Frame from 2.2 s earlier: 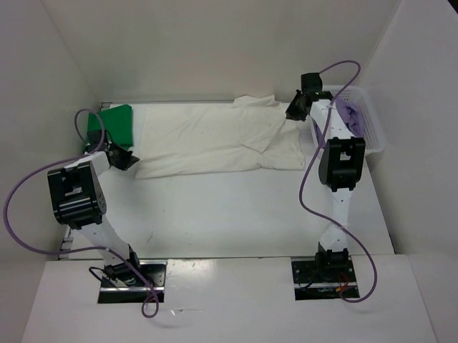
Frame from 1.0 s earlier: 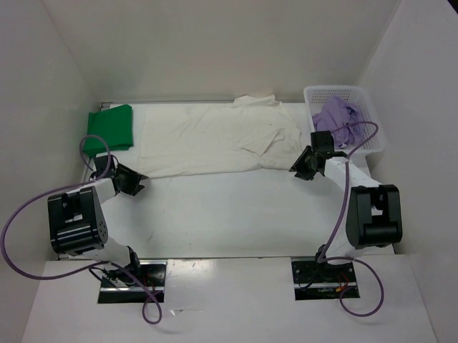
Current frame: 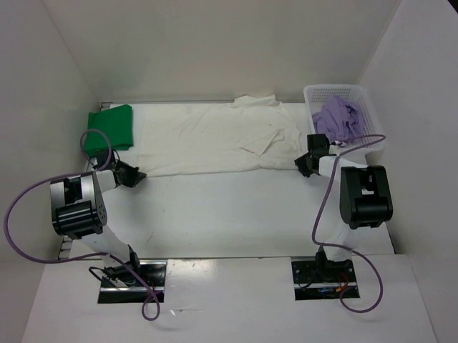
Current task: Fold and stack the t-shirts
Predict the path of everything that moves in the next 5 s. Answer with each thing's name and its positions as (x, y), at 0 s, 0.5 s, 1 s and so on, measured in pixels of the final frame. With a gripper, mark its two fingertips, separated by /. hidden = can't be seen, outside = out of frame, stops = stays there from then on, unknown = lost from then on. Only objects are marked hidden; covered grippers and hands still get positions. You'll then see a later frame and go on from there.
white t-shirt: (220, 136) (220, 140) (222, 163) (224, 167) stops
robot's left gripper: (144, 174)/(144, 174) (143, 176)/(143, 176) (138, 195)/(138, 195) (126, 200)/(136, 179) (171, 173)/(171, 173) (184, 190)/(184, 190) (179, 193)/(179, 193) (171, 185)/(171, 185) (174, 180)/(174, 180) (177, 183)/(177, 183) (177, 185)/(177, 184)
robot's right gripper: (298, 165)/(300, 169) (302, 173)/(302, 173) (310, 197)/(310, 197) (315, 181)/(322, 193) (275, 185)/(278, 188) (270, 186)/(276, 191) (268, 190)/(272, 192) (255, 166)/(260, 169) (257, 162)/(258, 162) (240, 161)/(248, 163) (249, 167)/(255, 168)

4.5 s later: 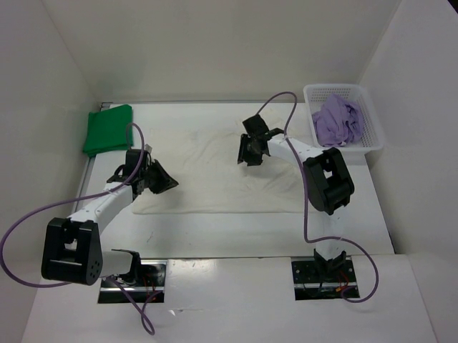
robot's right gripper: (240, 162)/(248, 164) (249, 167)/(255, 168) (248, 169)/(248, 169) (244, 162)/(244, 162) (241, 164)/(246, 165) (259, 169)/(259, 169) (281, 159)/(284, 160) (281, 161)/(287, 162) (280, 157)/(286, 159) stops

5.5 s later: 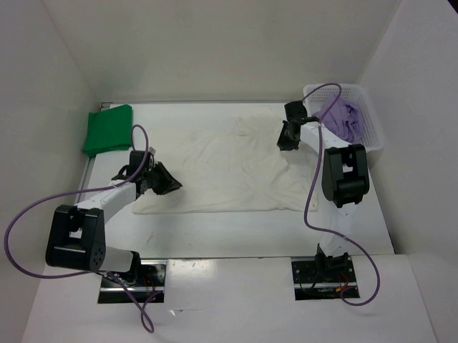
white t-shirt: (225, 168) (225, 167) (225, 167) (225, 169) (224, 181) stops
robot's left gripper: (180, 186)/(181, 185) (177, 184)/(178, 183) (197, 197)/(197, 197) (206, 206)/(206, 205) (189, 222)/(190, 221) (163, 156)/(163, 156) (136, 144)/(142, 138) (136, 149)/(142, 145) (142, 146)/(142, 146) (143, 143)/(143, 143) (144, 143)/(144, 143)
robot's right gripper: (282, 149)/(282, 149) (279, 143)/(284, 145) (245, 184)/(245, 184) (243, 194)/(243, 194) (245, 215)/(245, 215) (241, 162)/(241, 162) (242, 165)/(242, 165) (241, 164)/(241, 164) (246, 135)/(252, 137) (261, 108)/(268, 110) (260, 117)/(267, 119)

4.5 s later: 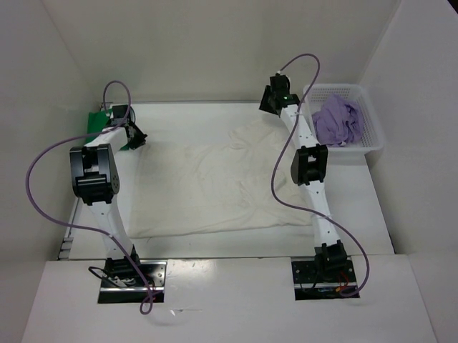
white t-shirt: (223, 184) (223, 184) (223, 184) (223, 184) (221, 191) (222, 199) stops
robot's left gripper: (143, 143)/(143, 143) (144, 143)/(144, 143) (145, 144)/(145, 144) (136, 139)/(136, 139) (132, 152)/(132, 152) (127, 172)/(127, 172) (124, 185)/(127, 181) (145, 176)/(149, 172) (167, 182)/(171, 178) stops
robot's right gripper: (261, 108)/(268, 110) (260, 117)/(267, 119) (258, 118)/(258, 118) (265, 118)/(265, 118) (285, 143)/(285, 143) (297, 174)/(297, 174) (294, 194)/(297, 196) (282, 184)/(282, 184) (259, 177)/(266, 178) (255, 184)/(258, 184) (254, 199)/(255, 199)

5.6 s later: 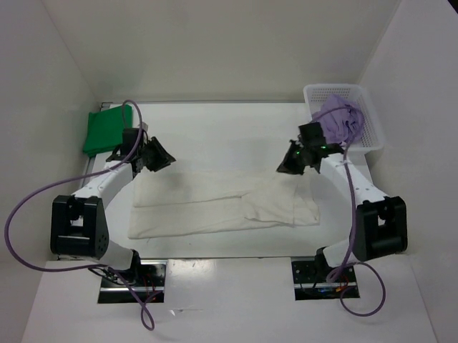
white t-shirt: (224, 201) (224, 201) (223, 200) (221, 200) (220, 200) (220, 200) (220, 200) (207, 180) (205, 164) stops
robot's left gripper: (170, 163)/(175, 160) (178, 171)/(182, 168) (165, 178)/(168, 174) (152, 179)/(155, 174) (166, 171)/(170, 167) (167, 189)/(171, 183) (174, 152)/(174, 152) (187, 163)/(188, 163) (189, 160)/(190, 160) (176, 168)/(178, 167) (170, 176)/(172, 174)
robot's right gripper: (276, 171)/(276, 171) (297, 165)/(303, 169) (298, 171)/(298, 171) (306, 172)/(310, 175) (288, 168)/(288, 168) (289, 183)/(289, 183) (268, 181)/(268, 181) (253, 159)/(253, 159) (239, 124)/(242, 126) (202, 201)/(211, 203) (196, 206)/(197, 207)

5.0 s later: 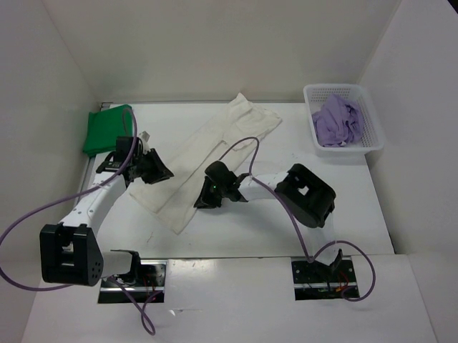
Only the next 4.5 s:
white t-shirt: (205, 164) (216, 171) (227, 178) (226, 180) (218, 179) stops
robot's left gripper: (170, 176)/(172, 174) (182, 186)/(187, 184) (201, 158)/(210, 155) (215, 139)/(215, 139) (182, 145)/(193, 137) (182, 201)/(189, 197) (179, 241)/(188, 234) (180, 249)/(185, 244) (183, 249)/(185, 247) (185, 243)/(185, 243)
robot's right gripper: (196, 206)/(197, 207) (245, 219)/(245, 219) (255, 215)/(259, 217) (255, 215)/(259, 217) (255, 215)/(259, 217) (256, 221)/(262, 224) (255, 232)/(262, 235) (256, 242)/(262, 245) (254, 245)/(256, 245) (252, 234)/(252, 234)

